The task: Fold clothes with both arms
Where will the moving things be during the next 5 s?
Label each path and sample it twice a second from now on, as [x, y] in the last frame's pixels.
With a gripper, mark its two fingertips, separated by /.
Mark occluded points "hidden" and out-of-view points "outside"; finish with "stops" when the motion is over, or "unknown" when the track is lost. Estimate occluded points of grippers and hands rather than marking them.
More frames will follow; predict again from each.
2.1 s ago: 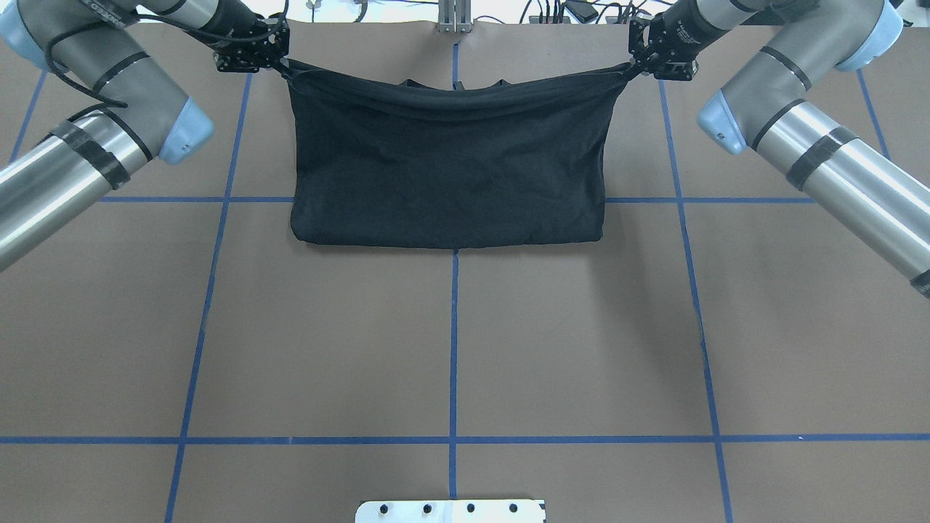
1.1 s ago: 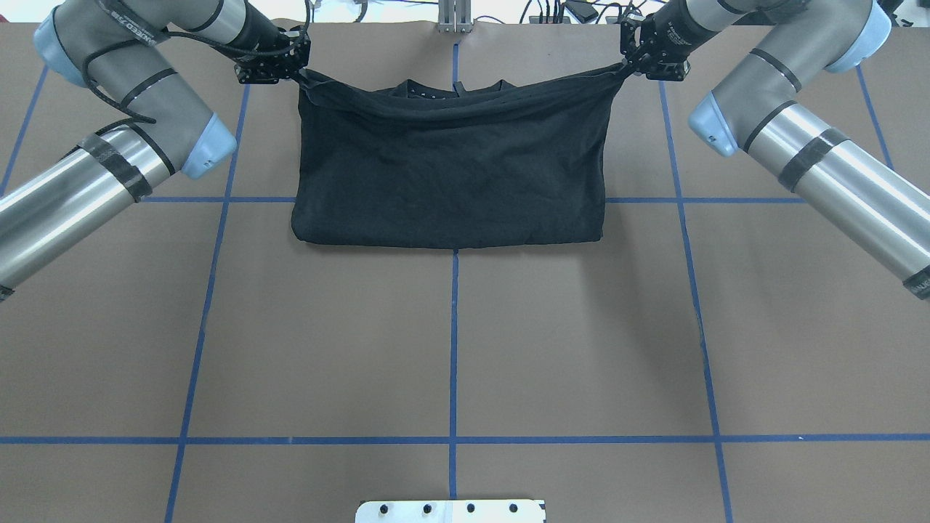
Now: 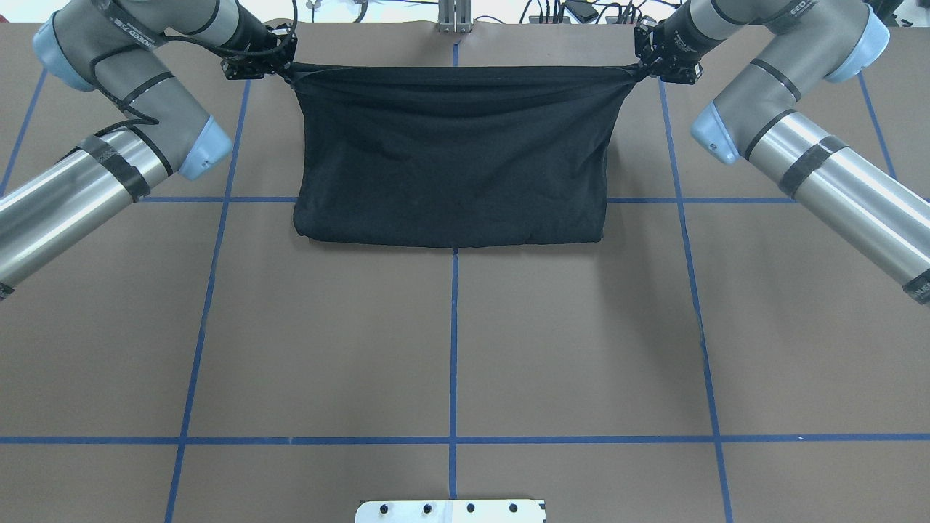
robot's left gripper: [288, 75]/[288, 75] [288, 72]/[288, 72] [292, 61]/[292, 61] [291, 58]/[291, 57] [285, 59]/[286, 58] [285, 49]/[286, 48] [282, 58]/[282, 57] [264, 81]/[264, 81] [268, 82]/[269, 82] [278, 77]/[278, 77] [282, 73]/[283, 73]
robot's right gripper: [637, 75]/[638, 76] [630, 68]/[631, 69] [612, 69]/[613, 70] [621, 81]/[622, 82] [626, 85]/[627, 86] [610, 73]/[611, 74] [614, 74]/[616, 75] [627, 87]/[628, 88] [624, 83]/[625, 83] [612, 78]/[613, 79] [600, 78]/[607, 81]

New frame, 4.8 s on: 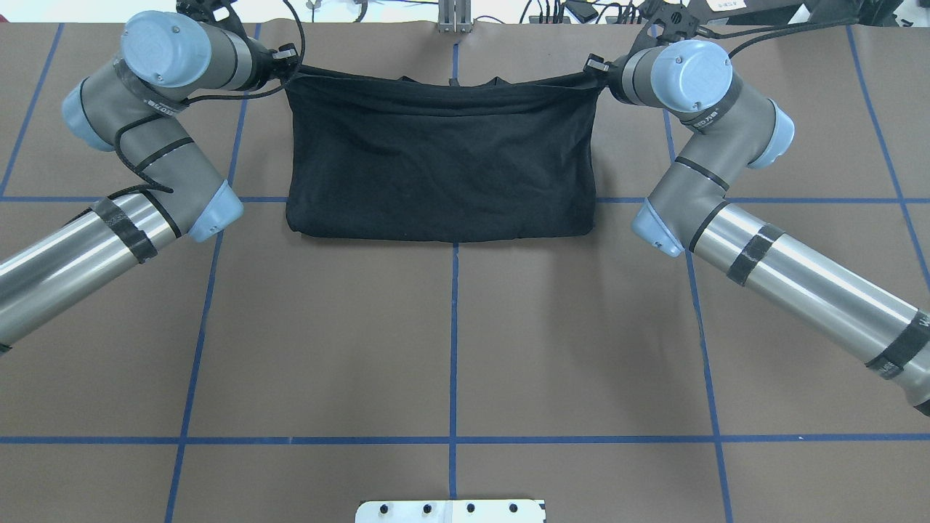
robot's left gripper: [282, 73]/[283, 73] [275, 77]/[291, 71] [260, 86]/[305, 68] [257, 89]/[305, 69] [253, 91]/[301, 71] stops
robot's right gripper: [602, 78]/[606, 80] [596, 69]/[621, 81] [586, 62]/[629, 85] [577, 116]/[624, 138] [569, 196]/[618, 212] [564, 233]/[608, 246] [571, 243]/[590, 249] [580, 245]/[580, 245] [580, 232]/[596, 237] [572, 218]/[621, 226] [566, 223]/[610, 228]

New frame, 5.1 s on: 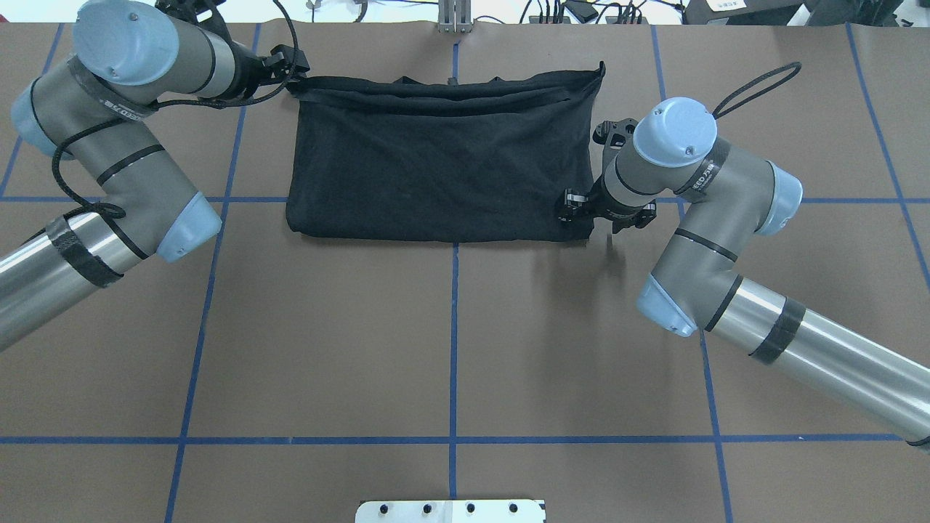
black shirt: [442, 160] [442, 160] [451, 173] [468, 239] [469, 306] [463, 336] [458, 366] stops
robot's left gripper: [252, 97]/[301, 77] [252, 97]/[301, 77] [254, 95]/[302, 75] [254, 95]/[303, 75] [256, 99]/[304, 79] [258, 104]/[306, 84] [255, 170]/[303, 153] [291, 257]/[340, 245] [308, 273]/[355, 262] [309, 272]/[351, 262] [305, 273]/[347, 263]
robot's right gripper: [564, 222]/[607, 227] [572, 224]/[584, 225] [574, 239]/[576, 239] [561, 341]/[563, 342] [460, 496]/[463, 496] [432, 478]/[474, 486] [455, 352]/[515, 372] [483, 268]/[540, 289] [489, 244]/[545, 264] stops

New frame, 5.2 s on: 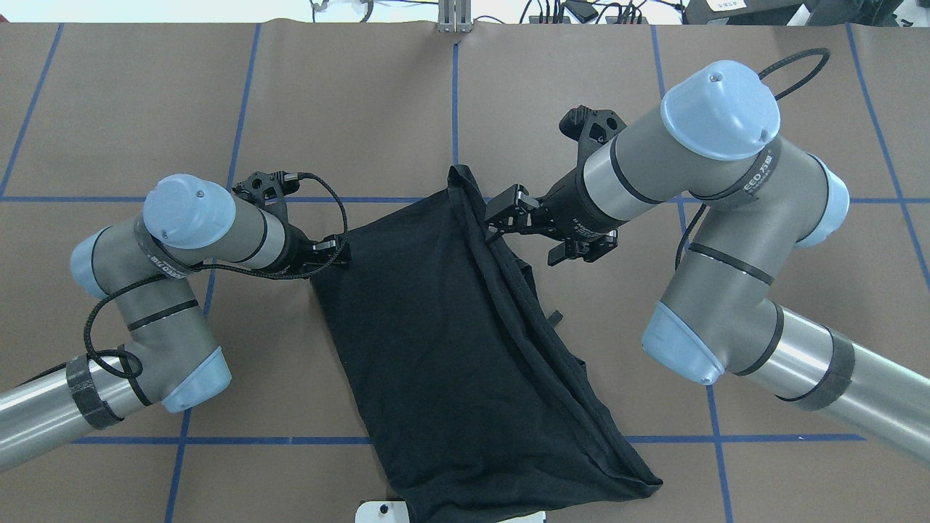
black shirt: [458, 368] [459, 368] [445, 344] [411, 282] [398, 256] stops
robot's left gripper: [308, 273]/[345, 264] [330, 268]/[333, 267] [324, 215]/[326, 215] [344, 144]/[346, 143] [329, 119]/[331, 118] [321, 107]/[340, 97] [307, 92]/[351, 68] [310, 84]/[354, 59] stops
robot's right gripper: [489, 239]/[546, 259] [491, 237]/[547, 258] [495, 225]/[552, 247] [506, 206]/[562, 229] [512, 202]/[568, 224] [499, 227]/[554, 242] [491, 260]/[544, 264] [490, 266]/[534, 270] [481, 268]/[508, 272] [476, 288]/[497, 291] [478, 295]/[498, 298]

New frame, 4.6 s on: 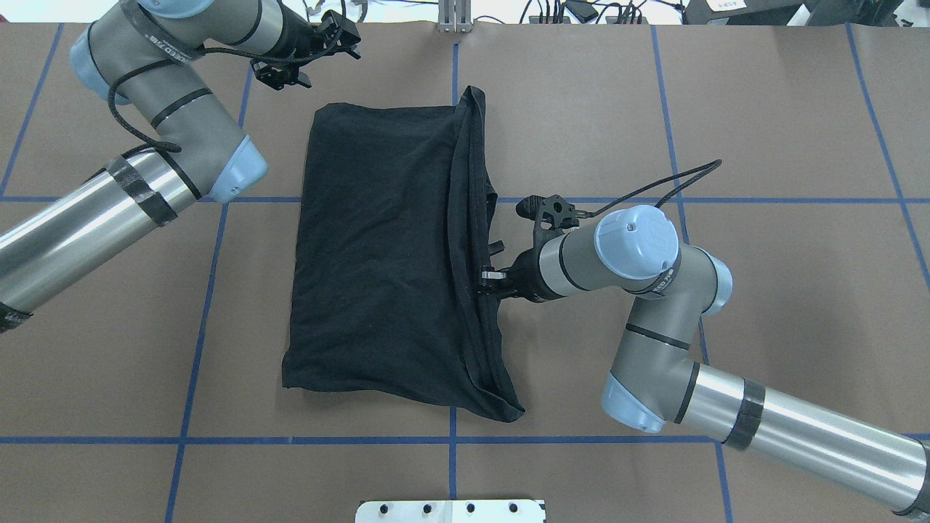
robot's left gripper: [310, 82]/[354, 56] [310, 81]/[355, 55] [309, 81]/[355, 55] [308, 82]/[353, 56] [307, 82]/[353, 56] [308, 83]/[353, 56] [308, 83]/[353, 57] [308, 83]/[353, 57] [301, 87]/[348, 60] [295, 93]/[342, 66] [296, 78]/[346, 50]
robot's right gripper: [476, 290]/[497, 292] [479, 296]/[498, 298] [481, 295]/[496, 297] [484, 296]/[491, 297] [491, 294]/[492, 294] [505, 297]/[506, 297] [510, 300]/[513, 300] [499, 280]/[534, 285] [508, 250]/[553, 258] [497, 220]/[544, 230] [495, 216]/[541, 227]

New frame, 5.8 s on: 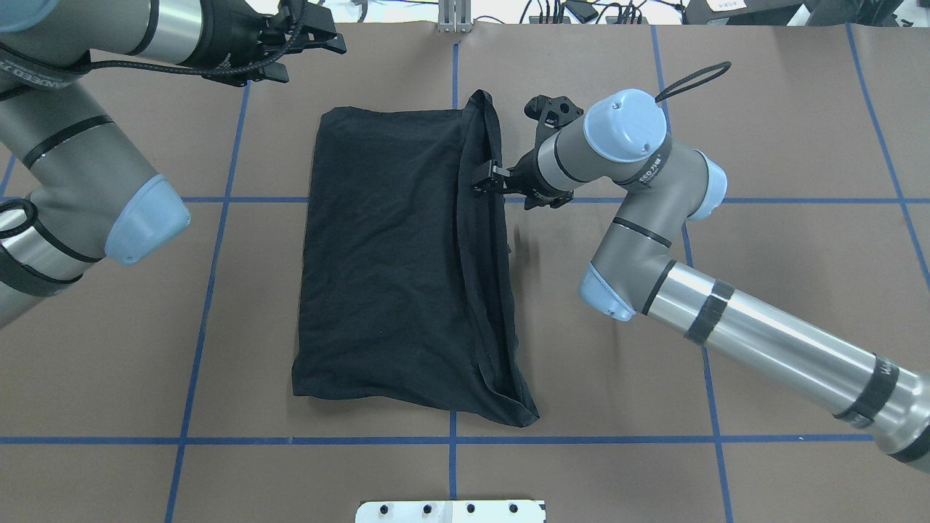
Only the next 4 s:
robot's left gripper: [290, 69]/[344, 43] [299, 57]/[353, 30] [296, 52]/[351, 26] [292, 48]/[347, 21] [285, 39]/[341, 12] [281, 34]/[337, 7] stops
robot's right gripper: [478, 186]/[523, 198] [497, 160]/[536, 171] [492, 143]/[525, 153] [500, 147]/[510, 150] [496, 144]/[505, 146] [501, 127]/[512, 130] [489, 116]/[502, 119] [494, 119]/[510, 122] [501, 121]/[511, 123]

